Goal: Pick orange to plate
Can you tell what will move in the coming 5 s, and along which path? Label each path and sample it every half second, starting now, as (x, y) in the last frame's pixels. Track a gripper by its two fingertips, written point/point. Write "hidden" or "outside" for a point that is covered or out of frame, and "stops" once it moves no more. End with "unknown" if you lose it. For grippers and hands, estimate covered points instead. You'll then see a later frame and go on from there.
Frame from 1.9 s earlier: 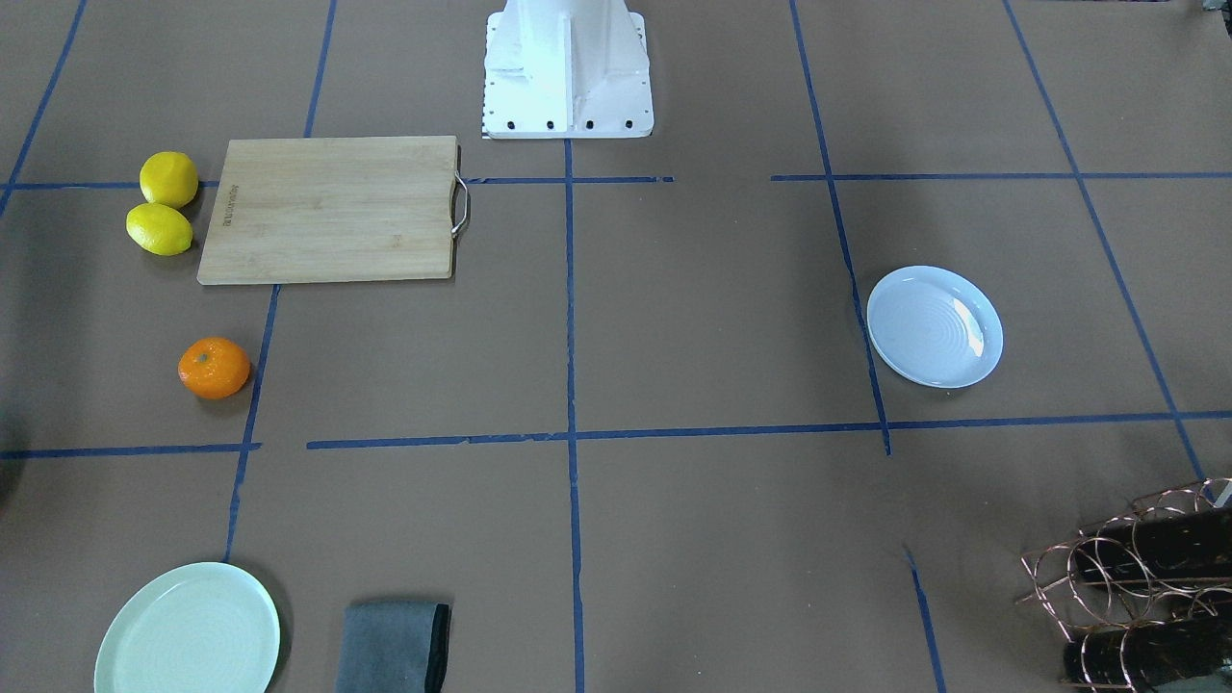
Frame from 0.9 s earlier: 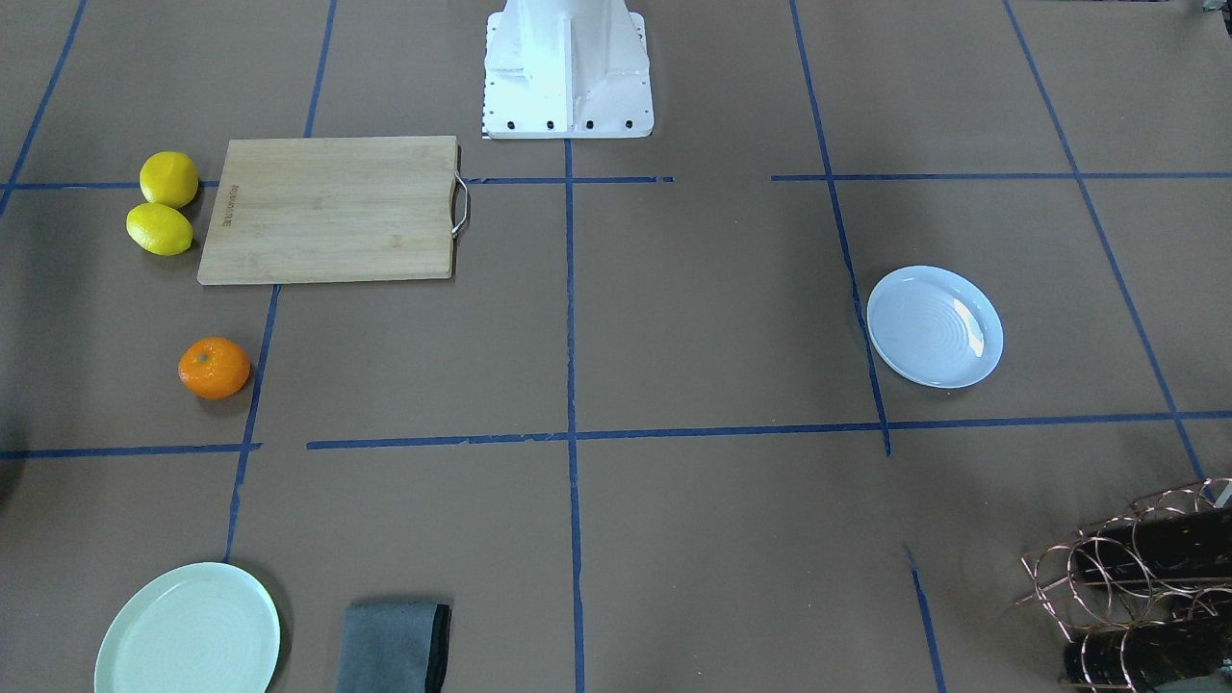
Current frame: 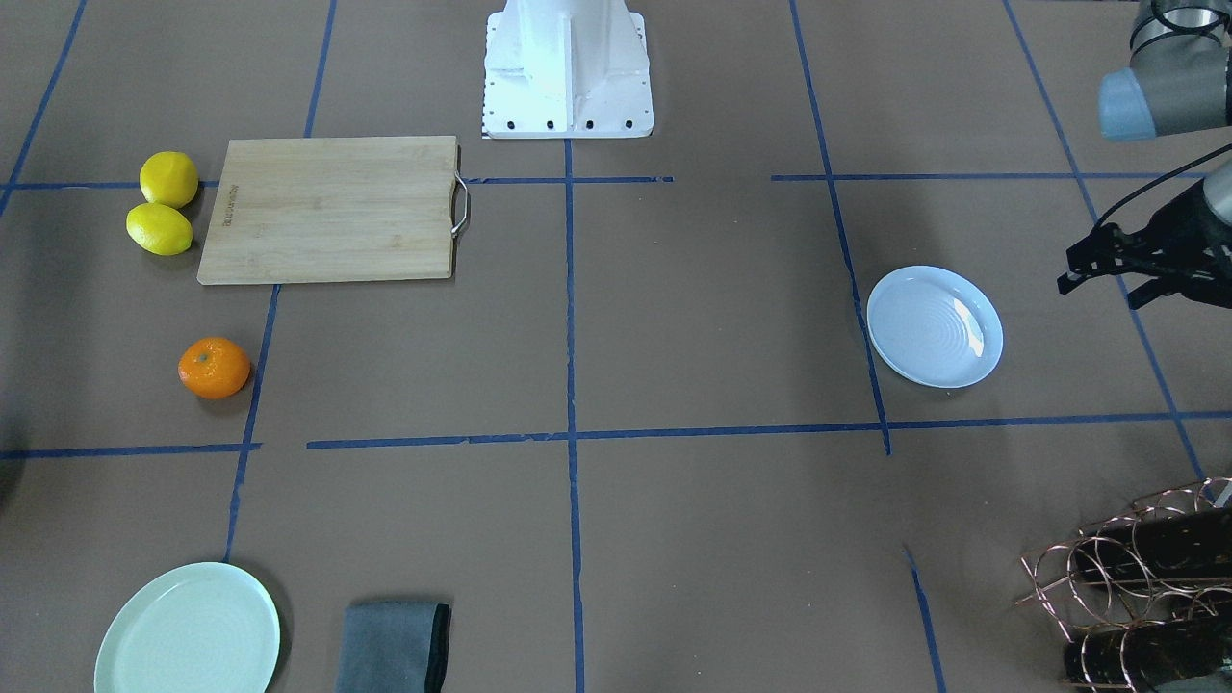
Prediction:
pale blue plate: (934, 327) (934, 327) (934, 327) (848, 317) (756, 306) (664, 295) (571, 303) (567, 312) stops
robot's left gripper: (1100, 307)/(1036, 295) (1040, 317)/(981, 311) (1017, 317)/(967, 311) (984, 322)/(968, 320) (907, 316)/(905, 316) (697, 291)/(695, 291) (633, 301)/(632, 301) (632, 306)/(629, 305) (656, 302)/(611, 298) stops
robot's right gripper: outside outside outside outside outside outside outside outside outside (134, 340)/(61, 357) (220, 354)/(149, 363)

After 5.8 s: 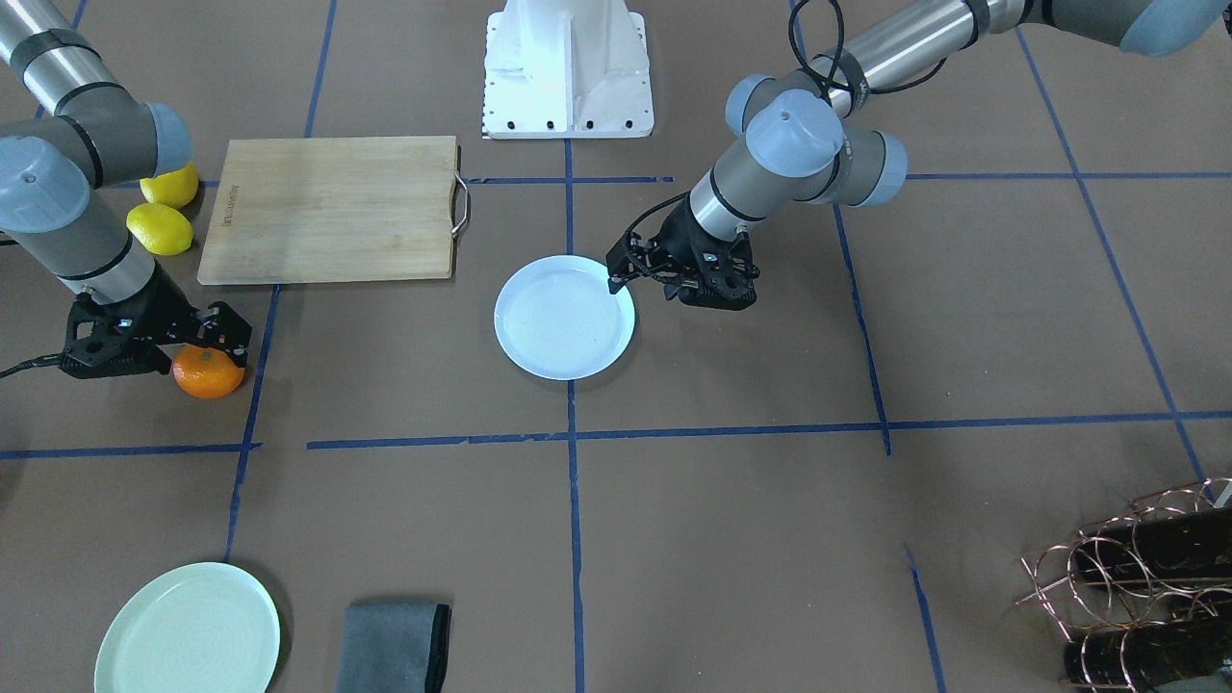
orange: (210, 368) (221, 369) (232, 370) (381, 338) (503, 317) (558, 314) stops
robot's left gripper: (666, 294)/(615, 287) (665, 293)/(614, 286) (664, 290)/(612, 282) (679, 254)/(626, 239) (739, 234)/(687, 213) (756, 231)/(703, 209) (755, 234)/(703, 211) (756, 237)/(703, 213) (756, 237)/(703, 214) (767, 242)/(715, 220) (910, 282)/(854, 260)
robot's right gripper: (242, 363)/(173, 369) (248, 364)/(182, 370) (266, 364)/(209, 371) (418, 341)/(365, 348) (568, 304)/(516, 310) (590, 316)/(538, 319) (589, 318)/(538, 321) (594, 314)/(535, 318) (591, 292)/(527, 297) (494, 249)/(424, 253) (250, 291)/(170, 298)

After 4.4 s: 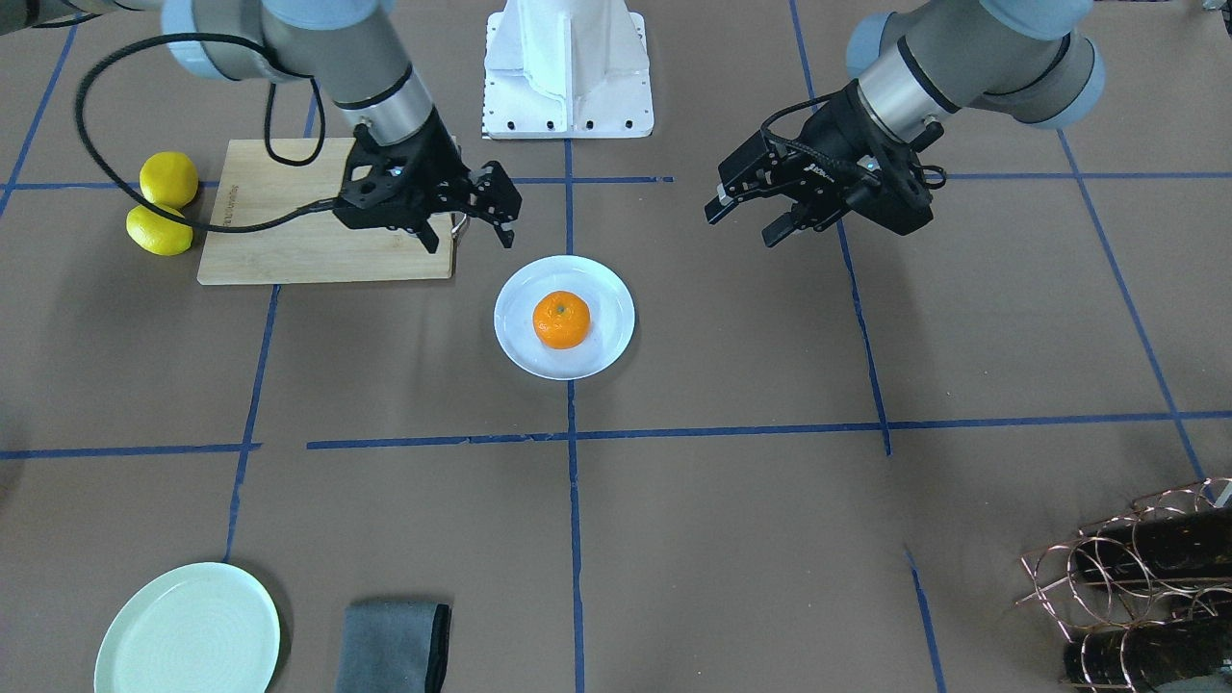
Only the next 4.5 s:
robot's left gripper: (761, 239)/(708, 217) (885, 277)/(830, 255) (1162, 306)/(1089, 281) outside outside outside outside outside outside outside
robot's right gripper: (512, 248)/(443, 253) (283, 286)/(205, 292) outside outside outside outside outside outside outside outside

